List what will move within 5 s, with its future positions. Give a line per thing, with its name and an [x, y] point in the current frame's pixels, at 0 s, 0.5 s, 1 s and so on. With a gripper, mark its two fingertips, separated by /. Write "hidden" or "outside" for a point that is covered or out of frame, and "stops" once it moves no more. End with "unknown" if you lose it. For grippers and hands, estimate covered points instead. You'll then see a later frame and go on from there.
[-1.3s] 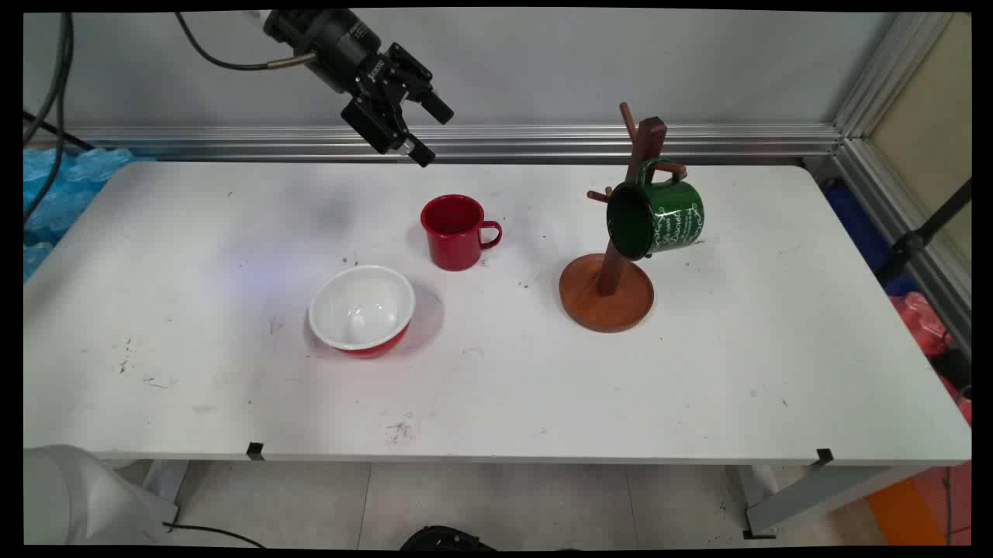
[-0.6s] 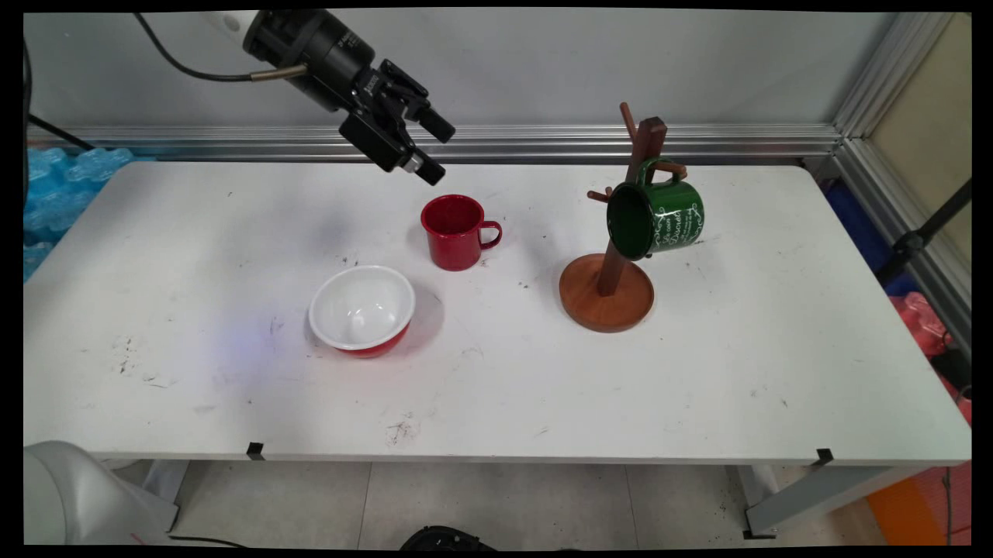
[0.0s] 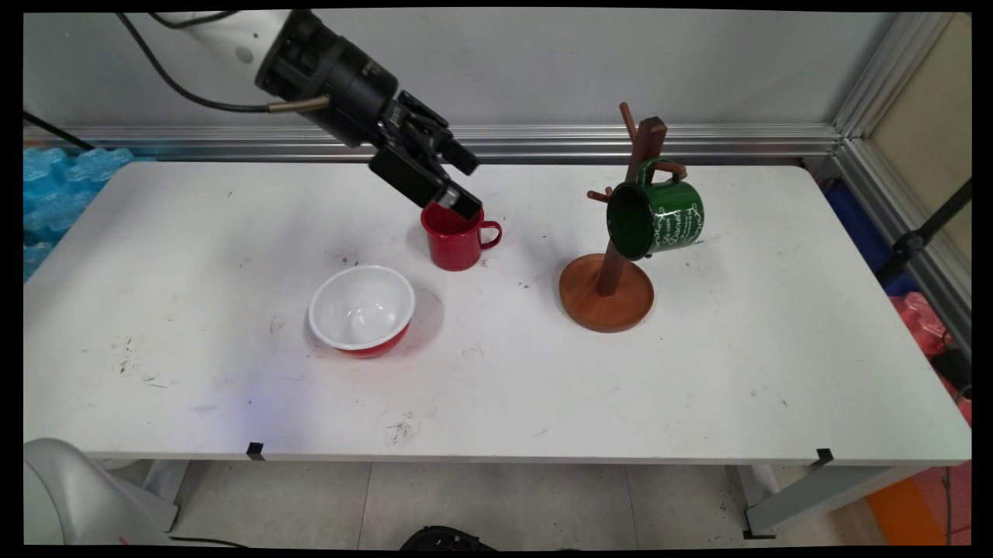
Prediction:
green patterned mug: [655, 214] [655, 214] [655, 214] [655, 214] [655, 214] [655, 214] [657, 215] [661, 215] [676, 213] stops
black robot gripper: [473, 211]/[472, 169] [525, 225]/[517, 186] [576, 238]/[562, 204] [626, 251]/[606, 220] [664, 257]/[642, 223] [687, 264]/[664, 229] [687, 256]/[667, 225] [687, 248]/[671, 223] [679, 241]/[676, 233] stops

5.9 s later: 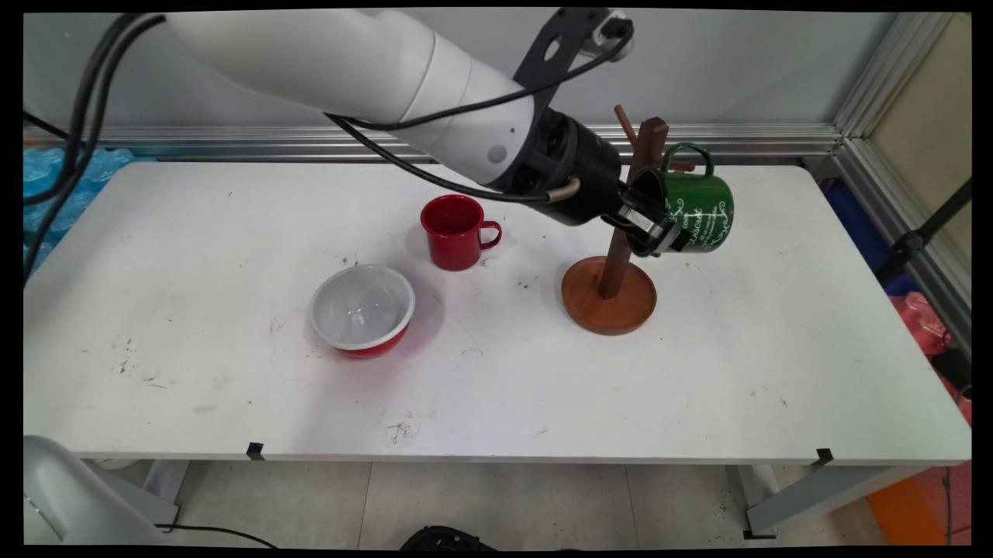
green patterned mug: [686, 206] [670, 200] [626, 194] [569, 202] [514, 219] [483, 243] [474, 258] [467, 271] [458, 283] [454, 293] [453, 305]
black robot gripper: [686, 242]/[684, 234] [667, 236]/[665, 228] [618, 229]/[617, 221] [554, 236]/[554, 229] [496, 251]/[498, 243] [462, 272]/[465, 265] [454, 285]/[457, 278] [447, 296]/[451, 290] [439, 308]/[444, 302] [436, 318]/[440, 312] [435, 330]/[439, 324]

